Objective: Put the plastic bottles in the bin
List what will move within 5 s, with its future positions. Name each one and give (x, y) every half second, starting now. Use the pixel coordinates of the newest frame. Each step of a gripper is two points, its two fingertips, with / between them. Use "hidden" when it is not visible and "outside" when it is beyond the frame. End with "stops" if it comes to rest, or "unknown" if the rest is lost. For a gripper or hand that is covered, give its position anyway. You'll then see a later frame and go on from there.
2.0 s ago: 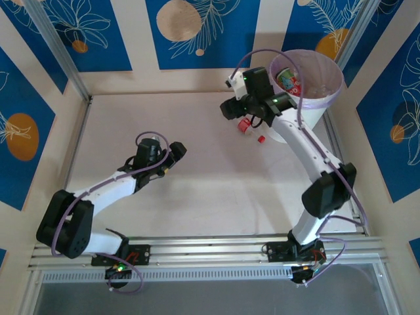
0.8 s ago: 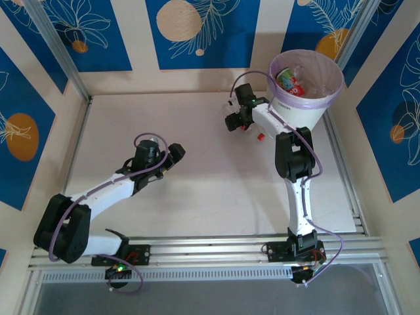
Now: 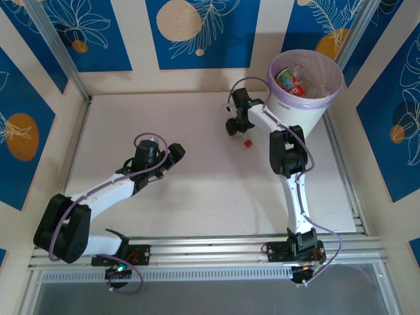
clear plastic bottle with red label and cap: (236, 121) (236, 108) (261, 68) (317, 46) (323, 51) (321, 60) (317, 66) (313, 71) (311, 74) stops
robot's right gripper: (232, 132)/(243, 127) (230, 120)/(239, 116) (257, 77)/(269, 72) (310, 59)/(325, 58) (317, 61)/(330, 61) (314, 69)/(326, 70) (306, 73)/(326, 74) (302, 69)/(319, 70) (276, 66)/(289, 64) (271, 81)/(281, 78) (270, 83)/(278, 81)

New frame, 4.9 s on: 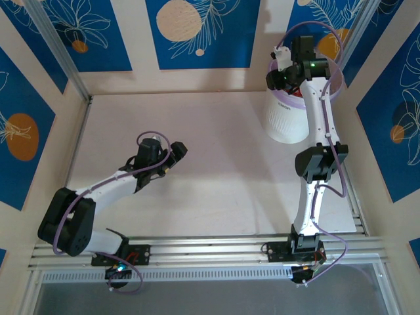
clear plastic bottle with red label and cap: (310, 74) (310, 74) (272, 80) (234, 85) (205, 93) stops
white bin with purple liner: (302, 95) (302, 95) (265, 101) (229, 107) (201, 115) stops
robot's left gripper: (170, 162)/(184, 149) (170, 163)/(184, 150) (170, 163)/(184, 150) (162, 160)/(176, 146) (143, 164)/(158, 150) (135, 163)/(154, 151) (111, 157)/(135, 150) (115, 155)/(138, 153) (119, 149)/(142, 148) stops
robot's right gripper: (271, 82)/(279, 80) (271, 83)/(272, 83) (250, 86)/(250, 86) (210, 101)/(210, 101) (178, 122)/(179, 121) (176, 113)/(192, 92) (265, 122)/(289, 121) (267, 144)/(289, 145) (266, 149)/(288, 150) (267, 146)/(288, 146) (267, 145)/(288, 145)

